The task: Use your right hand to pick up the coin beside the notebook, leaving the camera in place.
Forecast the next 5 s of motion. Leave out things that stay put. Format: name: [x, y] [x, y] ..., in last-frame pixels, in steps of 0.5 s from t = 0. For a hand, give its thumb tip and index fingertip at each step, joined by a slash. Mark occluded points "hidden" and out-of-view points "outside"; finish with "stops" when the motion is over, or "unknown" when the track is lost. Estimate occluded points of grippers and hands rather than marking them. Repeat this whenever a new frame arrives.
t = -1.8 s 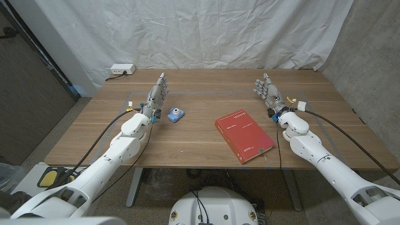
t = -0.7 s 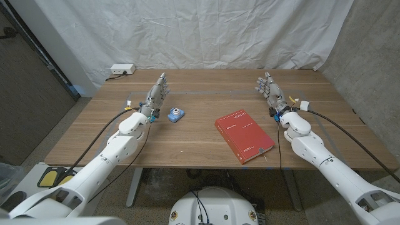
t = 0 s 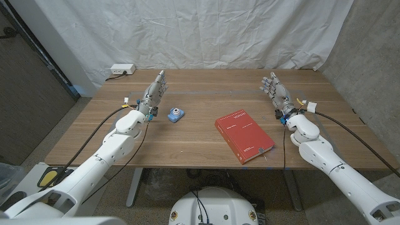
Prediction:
right hand: [273, 83]/[272, 72] [278, 85]/[277, 74] [282, 87]/[281, 75] [287, 88]/[285, 77] [292, 91]/[291, 79] [298, 95]/[296, 82] [303, 98]/[301, 86] [306, 101]/[304, 89] [309, 104]/[307, 91] [313, 108]/[310, 94] [316, 112]/[311, 98]

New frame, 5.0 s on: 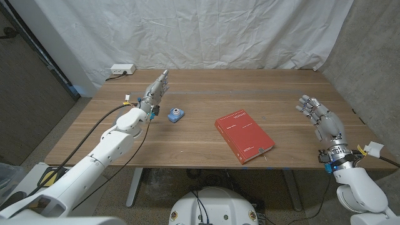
right hand: [316, 112]/[311, 98] [316, 114]/[308, 99] [316, 116]/[309, 101] [315, 119]/[309, 104] [314, 122]/[308, 107] [313, 125]/[307, 110] [310, 128]/[305, 113] [306, 131]/[302, 117] [302, 134]/[300, 120] [297, 136]/[297, 124] [295, 138]/[296, 125]

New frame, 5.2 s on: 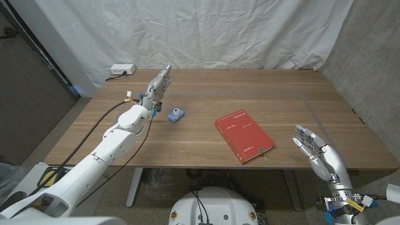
right hand: [294, 139]/[296, 126] [290, 141]/[294, 127] [287, 142]/[292, 128] [283, 144]/[289, 129] [278, 146]/[285, 130] [276, 147]/[281, 130] [277, 145]/[279, 127] [276, 143]/[277, 127] [274, 145]/[273, 128] [270, 147]/[271, 130] [269, 149]/[272, 133]

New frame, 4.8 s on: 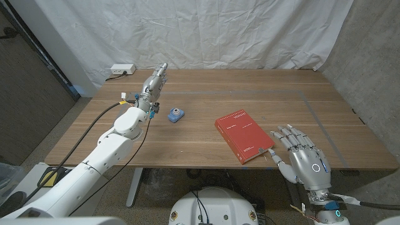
right hand: [269, 149]/[271, 132] [269, 149]/[274, 134] [269, 151]/[274, 141] [268, 152]/[273, 143] [266, 154]/[270, 143] [265, 156]/[269, 144] [265, 157]/[268, 144] [265, 157]/[268, 145] [265, 157]/[266, 144] [263, 155]/[263, 142] [262, 155]/[262, 141]

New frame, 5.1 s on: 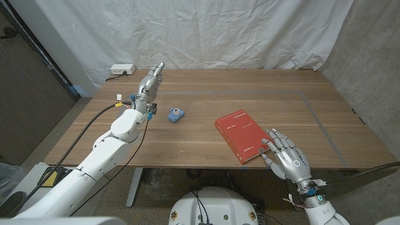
left hand: [157, 73]/[162, 63] [157, 73]/[163, 63] [158, 74]/[164, 63] [159, 74]/[165, 63] [161, 74]/[167, 63] [162, 74]/[168, 64] stops

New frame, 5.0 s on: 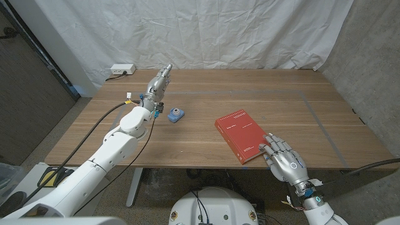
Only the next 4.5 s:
small silver coin: [262, 149] [262, 149] [262, 150] [262, 151] [262, 151] [262, 150] [262, 148] [261, 146] [261, 142] [260, 137]
right hand: [264, 155]/[259, 148] [264, 155]/[260, 148] [263, 154]/[261, 149] [262, 154]/[261, 149] [263, 153]/[261, 150] [263, 152]/[261, 149] [263, 150]/[261, 147] [262, 147]/[261, 144] [261, 143]/[260, 140] [260, 139]/[259, 136]

